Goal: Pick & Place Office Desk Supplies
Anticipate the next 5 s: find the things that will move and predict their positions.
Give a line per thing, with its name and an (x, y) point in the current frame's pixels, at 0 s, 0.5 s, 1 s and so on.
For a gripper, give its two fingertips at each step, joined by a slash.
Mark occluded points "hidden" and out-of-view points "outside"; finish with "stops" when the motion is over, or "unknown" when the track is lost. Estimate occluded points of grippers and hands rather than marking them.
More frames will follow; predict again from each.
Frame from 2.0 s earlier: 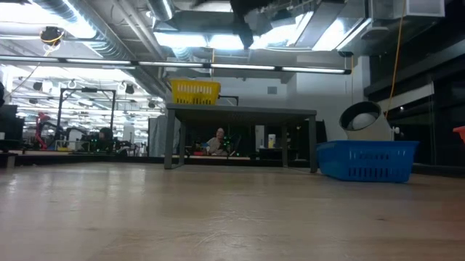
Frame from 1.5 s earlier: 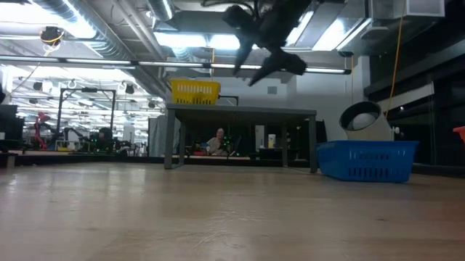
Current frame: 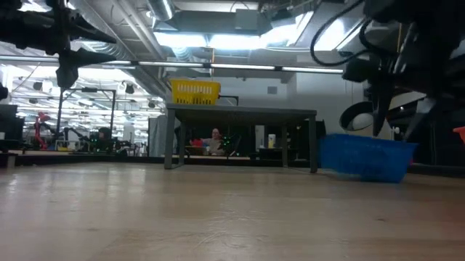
blue plastic basket: (367, 158) (364, 159) (362, 161) (361, 161) (357, 161) (327, 113) (320, 48) (311, 54) (280, 75) (263, 91) (252, 94)
right gripper: (375, 137)/(404, 141) (381, 115)/(407, 119) (381, 129)/(407, 133) (384, 141)/(400, 143) (383, 147)/(387, 148) (356, 89)/(360, 90) (350, 23)/(354, 25) (331, 38)/(333, 39) (298, 63)/(301, 65) (282, 79)/(285, 81) (271, 84)/(274, 86)

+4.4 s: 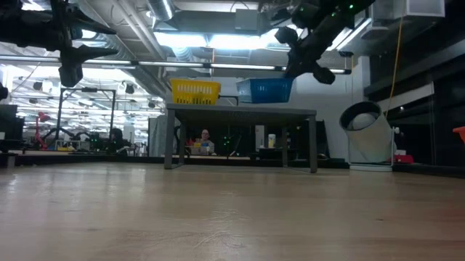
blue plastic basket: (265, 91) (254, 94) (245, 94) stops
left gripper: (117, 33)/(119, 51) (117, 33)/(119, 51) (117, 33)/(119, 51) (117, 33)/(119, 52) (116, 33)/(119, 52) (116, 33)/(119, 51) (116, 33)/(119, 51) (116, 33)/(119, 51) (116, 36)/(118, 55) (110, 33)/(114, 53) (110, 46)/(115, 65)
right gripper: (284, 78)/(287, 80) (272, 83)/(276, 86) (264, 84)/(267, 87) (264, 84)/(267, 88) (265, 84)/(268, 88) (266, 85)/(269, 89) (264, 85)/(269, 92) (262, 85)/(269, 96) (258, 55)/(264, 68) (266, 9)/(269, 27) outside

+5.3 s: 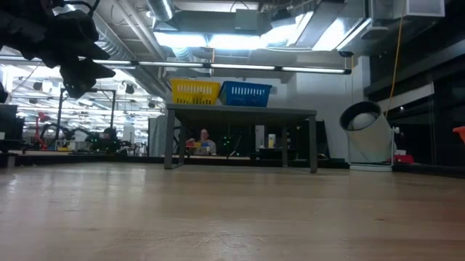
orange plastic basket: (462, 135) (462, 135) (462, 135) (462, 135) (462, 135) (434, 115) (387, 82) (330, 54) (270, 28) (264, 38) (296, 73)
left gripper: (110, 57)/(116, 74) (116, 62)/(118, 78) (115, 67)/(116, 85) (114, 73)/(114, 91) (113, 78)/(111, 95) (112, 80)/(110, 96) (113, 78)/(112, 94) (113, 73)/(113, 90) (113, 66)/(115, 84) stops
right gripper: outside outside outside outside outside outside outside outside (259, 12)/(262, 15) (279, 31)/(282, 33) (312, 64)/(316, 65)

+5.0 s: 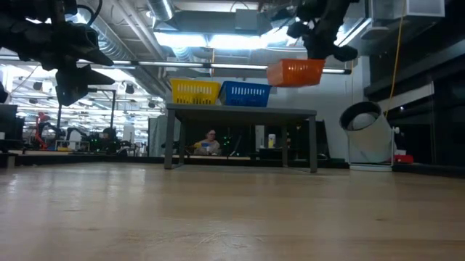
orange plastic basket: (296, 73) (291, 91) (289, 95) (290, 96) (289, 96) stops
right gripper: (312, 64)/(316, 65) (303, 82)/(306, 83) (300, 86)/(304, 86) (302, 87)/(305, 87) (300, 88)/(303, 89) (299, 88)/(302, 89) (299, 88)/(303, 89) (302, 88)/(306, 89) (300, 88)/(304, 88) (297, 89)/(306, 90) (291, 89)/(305, 91)

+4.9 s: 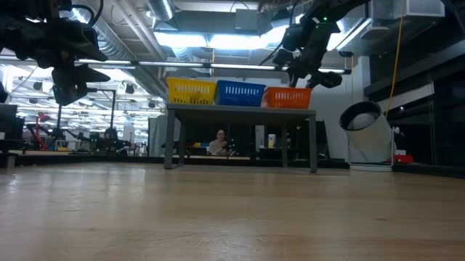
left gripper: (108, 59)/(110, 78) (108, 59)/(110, 78) (110, 43)/(112, 60) (113, 0)/(116, 0) outside outside (92, 0)/(96, 0) (110, 15)/(116, 33) (119, 50)/(124, 69) (126, 85)/(124, 104) (119, 126)/(115, 145)
right gripper: (291, 89)/(306, 91) (288, 89)/(303, 91) (293, 79)/(307, 82) (298, 35)/(307, 44) outside outside outside outside (395, 66)/(399, 81) (388, 80)/(395, 99) (387, 77)/(393, 97)

